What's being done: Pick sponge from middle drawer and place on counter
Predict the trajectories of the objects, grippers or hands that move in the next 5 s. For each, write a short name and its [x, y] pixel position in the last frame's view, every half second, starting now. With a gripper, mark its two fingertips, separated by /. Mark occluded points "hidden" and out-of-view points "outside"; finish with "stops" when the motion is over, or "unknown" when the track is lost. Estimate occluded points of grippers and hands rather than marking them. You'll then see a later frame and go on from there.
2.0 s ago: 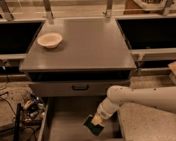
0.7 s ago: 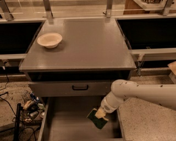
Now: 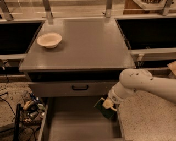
green and yellow sponge: [105, 108] [110, 102] [113, 98] [117, 91] [123, 84] [128, 78] [132, 72] [134, 65] [132, 57] [126, 46] [122, 41]
robot gripper: [104, 107]/[106, 105] [109, 100]/[111, 99] [112, 96]/[113, 95] [116, 90]/[117, 89] [122, 83]/[123, 82] [126, 77]/[127, 76] [130, 71]/[131, 70] [132, 64]/[133, 64] [130, 56]/[131, 56] [124, 45]/[125, 45] [120, 39]/[121, 40]

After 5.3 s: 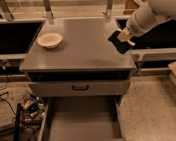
green and yellow sponge: [121, 41] [116, 47] [110, 52] [108, 54] [106, 56] [106, 56] [105, 56] [105, 54] [104, 49] [103, 51] [101, 52]
robot gripper: [119, 39]/[120, 40] [114, 45]/[116, 45] [109, 50]/[111, 49] [108, 52]/[109, 51] [106, 54]/[107, 52] [105, 53]/[107, 52] [105, 53]/[106, 51] [104, 51]/[106, 49] [104, 46]/[105, 44] [102, 47]/[103, 46] [100, 48]/[102, 47]

